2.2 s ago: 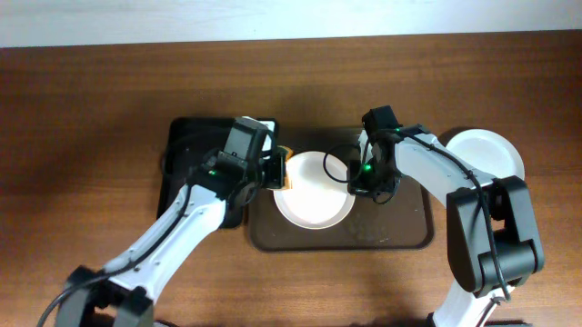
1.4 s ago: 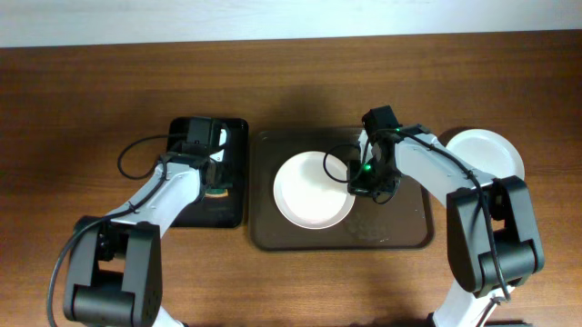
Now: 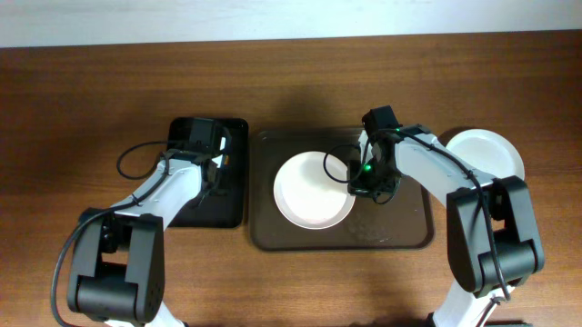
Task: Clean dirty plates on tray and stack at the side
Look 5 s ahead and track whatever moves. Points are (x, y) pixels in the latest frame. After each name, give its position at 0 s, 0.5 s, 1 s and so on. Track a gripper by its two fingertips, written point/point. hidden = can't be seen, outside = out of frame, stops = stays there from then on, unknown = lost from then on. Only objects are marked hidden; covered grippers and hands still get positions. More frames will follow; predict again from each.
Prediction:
pinkish white plate: (314, 190) (314, 190) (314, 190) (314, 190) (321, 187) (341, 168) (354, 156) (373, 143) (400, 136) (475, 148) (482, 166)
robot's left gripper: (201, 181)/(218, 182) (196, 171)/(223, 173) (199, 154)/(230, 155) (212, 156)/(217, 156) (188, 182)/(230, 184) (193, 185)/(235, 186) stops
robot's right gripper: (353, 194)/(353, 194) (353, 194)/(353, 194) (353, 194)/(353, 194) (353, 194)/(353, 194) (359, 183)/(359, 183) (381, 162)/(381, 162) (389, 150)/(389, 150) (408, 138)/(409, 138) (439, 139)/(439, 139) (519, 179)/(519, 179) (481, 164)/(505, 190)

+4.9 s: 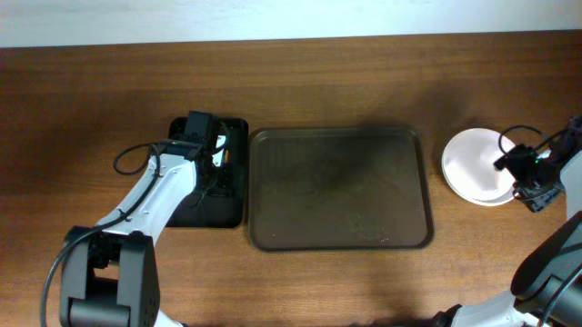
robot's left gripper: (194, 185)/(236, 186) (179, 164)/(222, 160) (163, 181)/(210, 175) (137, 195)/(192, 191) (136, 196)/(191, 192) (136, 197)/(191, 193) (136, 197)/(191, 193) (136, 197)/(191, 193) (136, 197)/(191, 193) (136, 197)/(191, 193) (143, 219)/(193, 214)
robot's right gripper: (493, 167)/(516, 195) (397, 146)/(436, 155) (382, 154)/(429, 153) (418, 192)/(475, 186) (418, 196)/(474, 190) (439, 200)/(497, 197) (421, 189)/(471, 184) (412, 195)/(459, 193) (408, 199)/(455, 196) stops

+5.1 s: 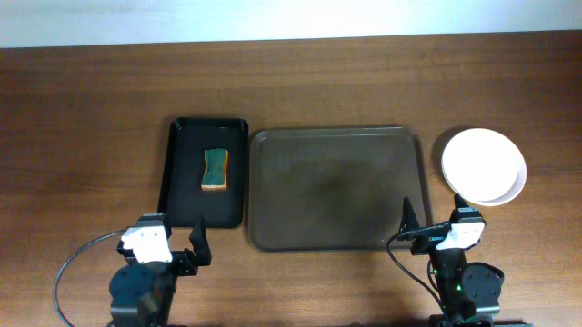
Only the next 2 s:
robot's left gripper: (147, 221)/(196, 216) (141, 202)/(192, 199) (150, 207)/(200, 207) stops

